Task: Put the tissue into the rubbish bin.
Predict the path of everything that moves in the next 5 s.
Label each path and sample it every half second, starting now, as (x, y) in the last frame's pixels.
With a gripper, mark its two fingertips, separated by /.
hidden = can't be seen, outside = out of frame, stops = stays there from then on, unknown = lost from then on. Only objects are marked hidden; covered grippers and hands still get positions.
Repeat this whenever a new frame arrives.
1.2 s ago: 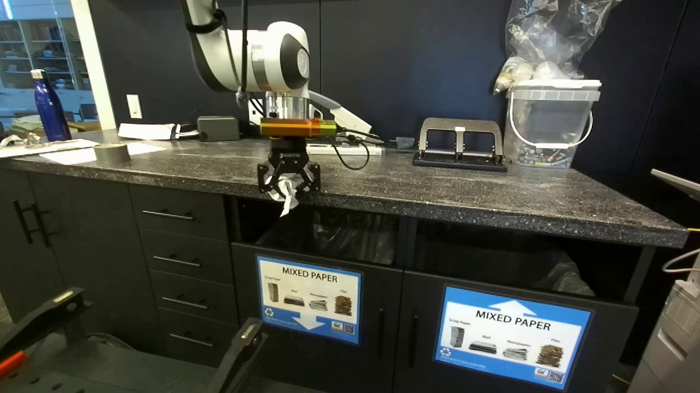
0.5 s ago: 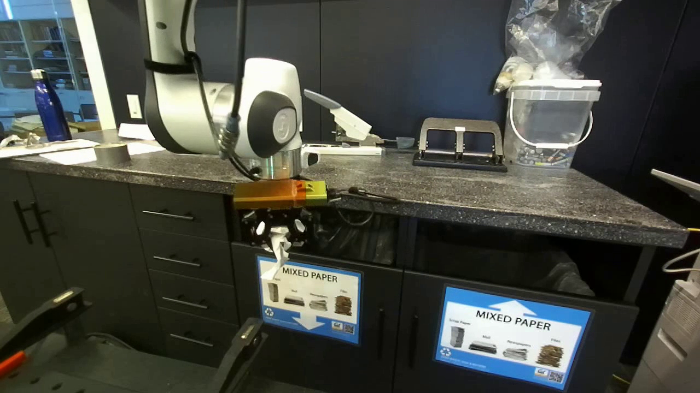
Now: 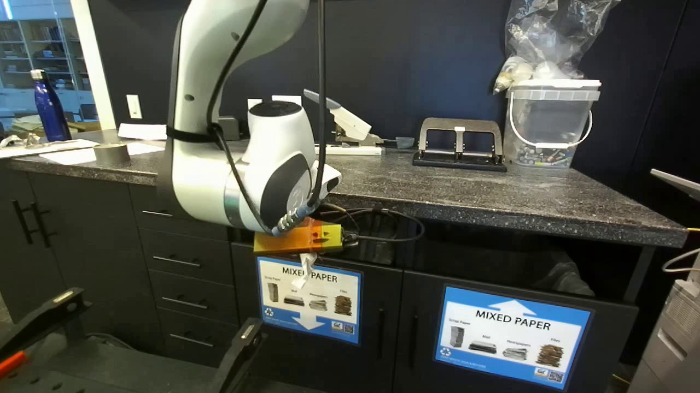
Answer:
gripper: (310, 258)/(305, 258) (318, 251)/(313, 252) (319, 252)/(314, 252) (323, 249)/(319, 249) (326, 242)/(322, 241) (331, 239)/(313, 238) (335, 239)/(304, 236) (330, 239)/(297, 239) (301, 236)/(263, 241) (268, 229)/(219, 236) (238, 180)/(174, 187)

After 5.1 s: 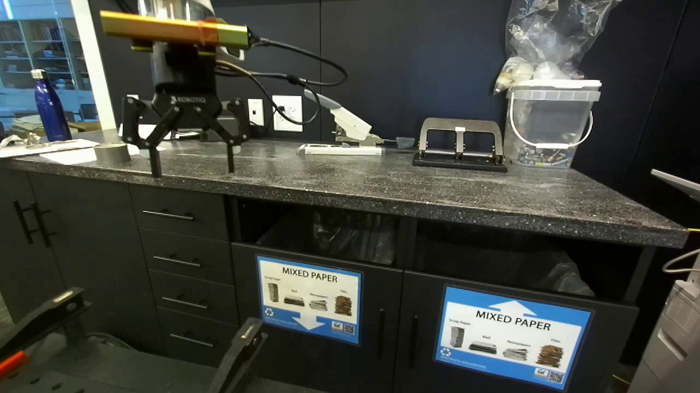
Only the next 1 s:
gripper: (233, 172)/(166, 177) (208, 93)/(131, 96) outside

